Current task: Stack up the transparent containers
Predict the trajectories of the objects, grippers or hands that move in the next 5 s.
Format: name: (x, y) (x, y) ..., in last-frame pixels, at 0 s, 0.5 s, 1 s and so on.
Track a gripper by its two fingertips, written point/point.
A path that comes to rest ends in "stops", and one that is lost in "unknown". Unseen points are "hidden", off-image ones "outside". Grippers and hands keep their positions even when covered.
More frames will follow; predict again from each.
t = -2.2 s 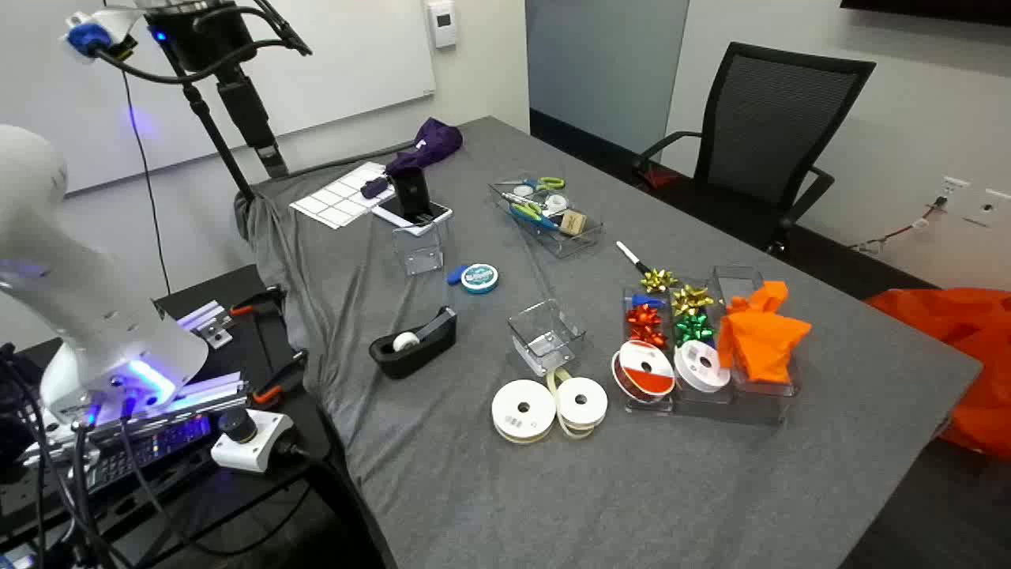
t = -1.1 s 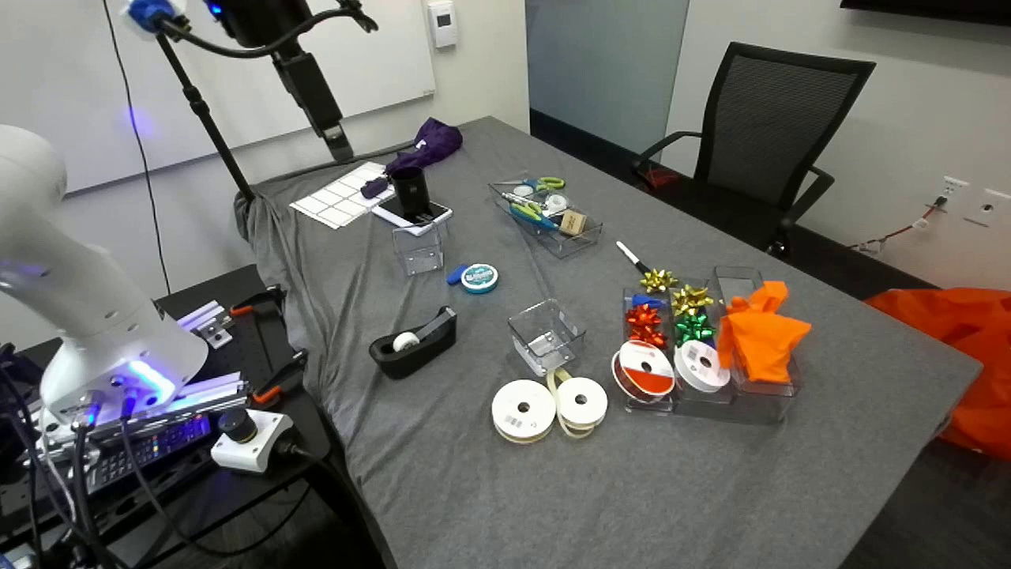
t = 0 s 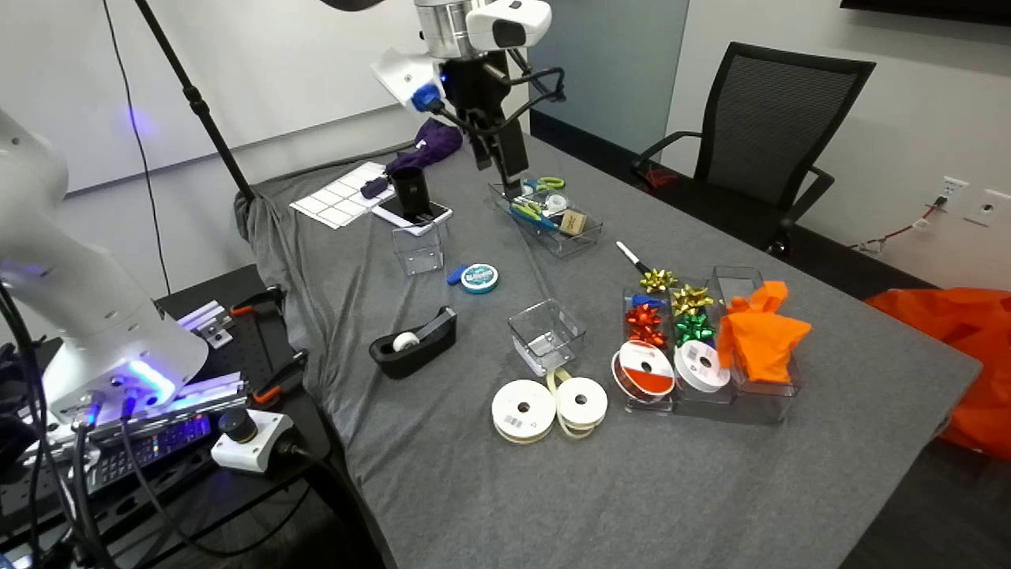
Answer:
clear square plastic container: (547, 337) (547, 337) (547, 337) (547, 337) (547, 337) (547, 337) (548, 338) (557, 341) (570, 329) (553, 313) (550, 313)
gripper: (516, 194)/(487, 168) (520, 193)/(492, 168) (534, 238)/(507, 212) (558, 290)/(531, 263) (565, 317)/(538, 289) (563, 327)/(537, 297) (559, 338)/(540, 314) (563, 330)/(557, 323) (573, 313)/(572, 312) (555, 297)/(555, 296) (552, 298)/(552, 297)

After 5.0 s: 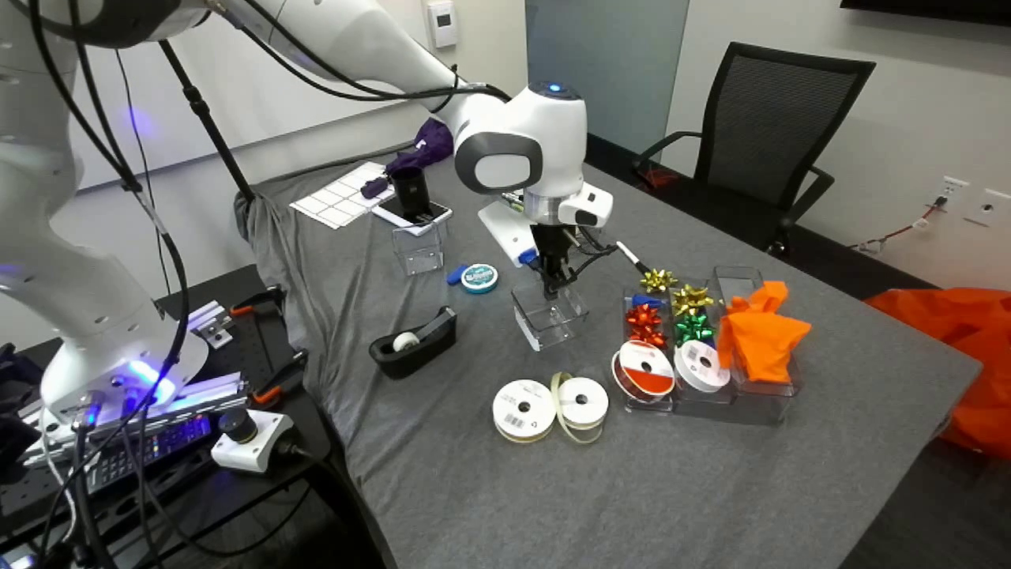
clear square plastic container: (550, 313) (515, 305) (469, 280) (443, 259) (428, 250) (417, 235) (408, 218) (405, 209) (403, 204) (401, 198) (406, 213)
gripper: (552, 298)/(552, 297) (514, 291)/(513, 291) (474, 265)/(473, 264) (451, 244)/(450, 243) (438, 232)/(437, 231) (429, 219)/(429, 218) (422, 201)/(422, 201) (412, 198)/(412, 197) (407, 185)/(407, 184) (423, 188)/(423, 187) (430, 214)/(430, 213)

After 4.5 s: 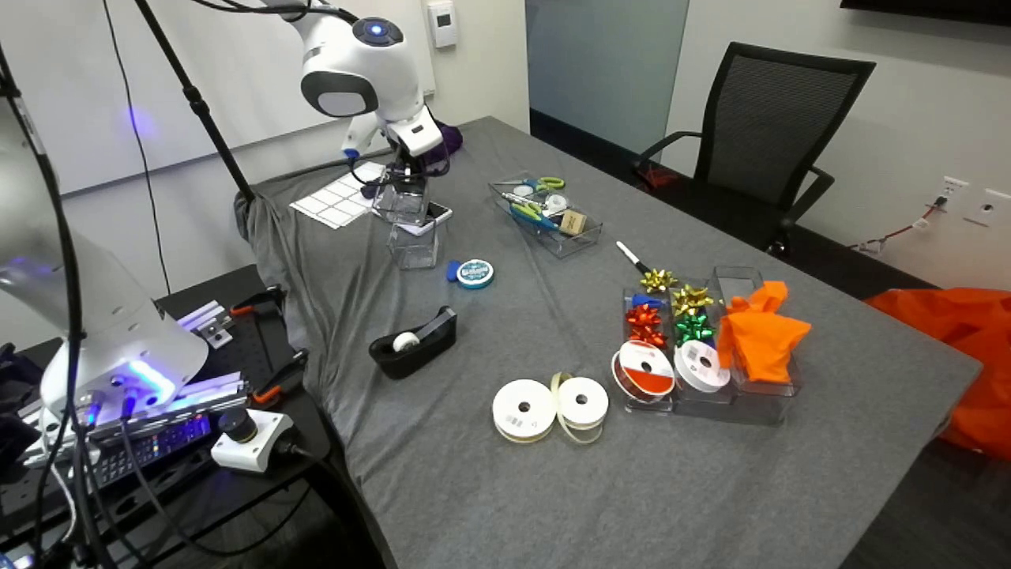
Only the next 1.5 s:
clear square plastic container: (401, 198) (406, 214) (411, 231) (415, 235)
gripper: (424, 189)/(424, 188) (430, 215)/(430, 215) (431, 221)/(432, 217) (429, 206)/(431, 187)

